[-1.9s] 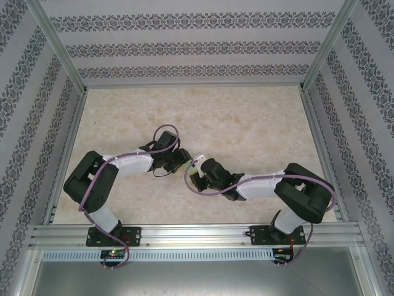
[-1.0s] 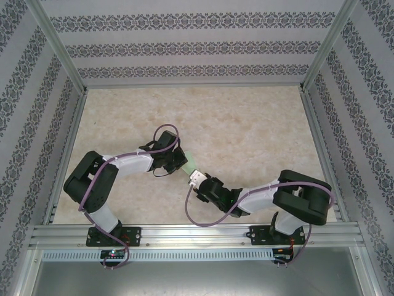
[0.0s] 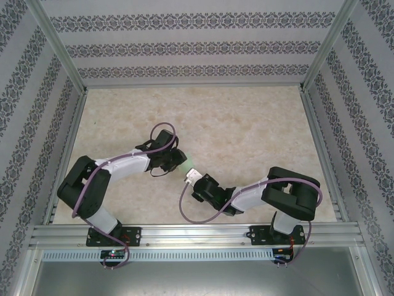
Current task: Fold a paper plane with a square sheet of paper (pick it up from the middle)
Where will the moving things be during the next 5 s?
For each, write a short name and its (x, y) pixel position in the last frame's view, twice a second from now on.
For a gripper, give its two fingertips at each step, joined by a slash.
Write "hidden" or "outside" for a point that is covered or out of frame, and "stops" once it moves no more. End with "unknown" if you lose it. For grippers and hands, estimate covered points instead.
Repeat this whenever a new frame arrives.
robot's left gripper: (180, 164)/(184, 160) (165, 160)/(173, 153) (172, 163)/(178, 159) (187, 160)/(192, 156) (190, 162)/(194, 159) (189, 162)/(193, 159) (189, 163)/(193, 160) stops
robot's right gripper: (195, 180)/(195, 180) (193, 176)/(193, 176) (193, 174)/(193, 174) (194, 173)/(194, 173) (193, 173)/(195, 173) (195, 174)/(198, 175) (197, 176)/(197, 176) (197, 177)/(197, 177) (195, 180)/(196, 180) (195, 170)/(197, 171) (191, 172)/(191, 173)

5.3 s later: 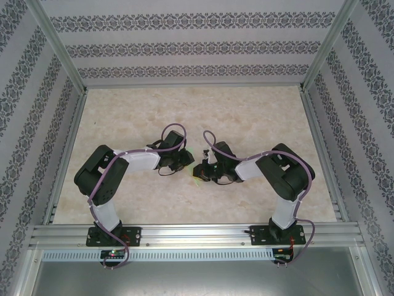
robot's left gripper: (188, 164)/(191, 162) (188, 165)/(191, 162) (188, 165)/(191, 162) (188, 165)/(192, 162) (188, 165)/(192, 162) (188, 165)/(192, 162) (189, 164)/(193, 162) (190, 164)/(193, 161) (186, 157)/(191, 154) (179, 150)/(183, 148) (170, 141)/(174, 139)
robot's right gripper: (191, 176)/(192, 176) (193, 179)/(194, 179) (194, 183)/(194, 183) (189, 180)/(190, 180) (195, 183)/(196, 184) (198, 186)/(199, 186) (190, 171)/(192, 172) (194, 175)/(194, 176) (196, 177)/(196, 177) (198, 177)/(198, 177) (199, 179)/(199, 179)

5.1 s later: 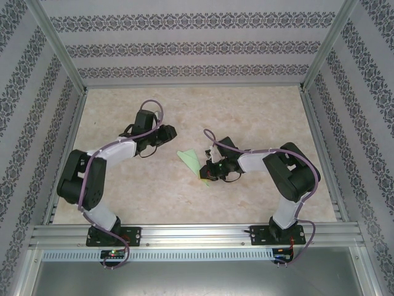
robot's left gripper: (171, 137)/(176, 134) (194, 164)/(195, 163) (191, 162)/(191, 162) (178, 150)/(178, 150) (179, 137)/(180, 136) (194, 161)/(195, 161) stops
robot's right gripper: (199, 179)/(199, 179) (198, 178)/(198, 178) (198, 179)/(198, 179) (198, 179)/(198, 179) (198, 178)/(198, 178) (197, 178)/(197, 178) (196, 175)/(196, 175) (193, 172)/(193, 172) (199, 178)/(199, 178) (205, 183)/(205, 183) (212, 186)/(212, 186)

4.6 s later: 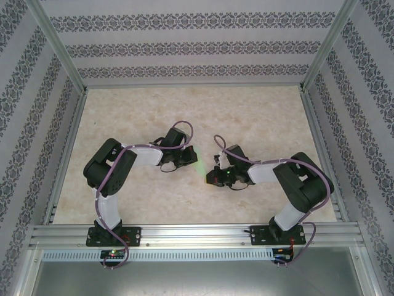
light green folded paper: (196, 160) (196, 160) (196, 160) (196, 160) (196, 160) (196, 161) (193, 165) (190, 168) stops
robot's left gripper: (195, 161)/(196, 160) (195, 160)/(196, 160) (195, 160)/(196, 160) (195, 160)/(196, 160) (196, 160)/(196, 160) (193, 160)/(193, 160) (170, 151)/(171, 150) (163, 153)/(168, 150) (169, 167)/(180, 161) (176, 169)/(189, 162) (178, 170)/(192, 162)
robot's right gripper: (206, 184)/(206, 184) (209, 181)/(209, 181) (200, 177)/(200, 177) (205, 183)/(205, 183) (201, 172)/(202, 172) (200, 174)/(200, 174) (201, 179)/(201, 179) (196, 182)/(196, 182) (209, 146)/(219, 148) (227, 151)/(243, 159) (214, 154)/(230, 161)

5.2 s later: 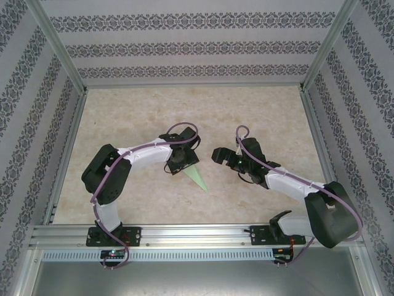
robot's left gripper: (179, 170)/(192, 163) (179, 171)/(189, 166) (173, 176)/(182, 171) (174, 176)/(179, 173) (174, 176)/(174, 176) (175, 163)/(188, 155) (179, 172)/(188, 167) (177, 172)/(177, 172) (171, 179)/(171, 179) stops
robot's right gripper: (213, 155)/(229, 161) (212, 156)/(227, 162) (205, 157)/(218, 162) (197, 167)/(206, 168) (196, 168)/(205, 168) (199, 165)/(208, 166) (200, 163)/(210, 164) (198, 165)/(207, 165) (189, 174)/(198, 172) (188, 178)/(197, 176) (185, 182)/(193, 180)

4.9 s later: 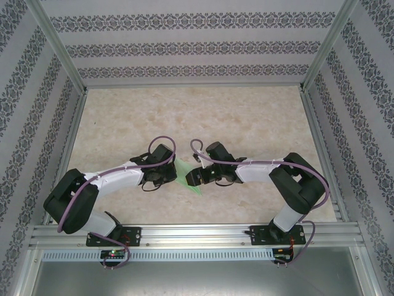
light green folded paper: (184, 174) (184, 174) (184, 174) (184, 174) (184, 174) (186, 171) (199, 155) (207, 147) (206, 151) (206, 155) (205, 158)
robot's left gripper: (172, 177)/(172, 177) (172, 177)/(173, 177) (172, 177)/(173, 177) (172, 177)/(173, 177) (172, 177)/(173, 177) (173, 177)/(173, 177) (166, 166)/(174, 162) (161, 168)/(169, 164) stops
robot's right gripper: (186, 181)/(194, 179) (184, 184)/(192, 181) (185, 183)/(190, 180) (185, 184)/(190, 181) (186, 185)/(190, 183) (189, 184)/(189, 184) (211, 155)/(211, 155) (209, 156)/(209, 156) (205, 158)/(208, 158) (206, 159)/(208, 158) (205, 162)/(206, 162)

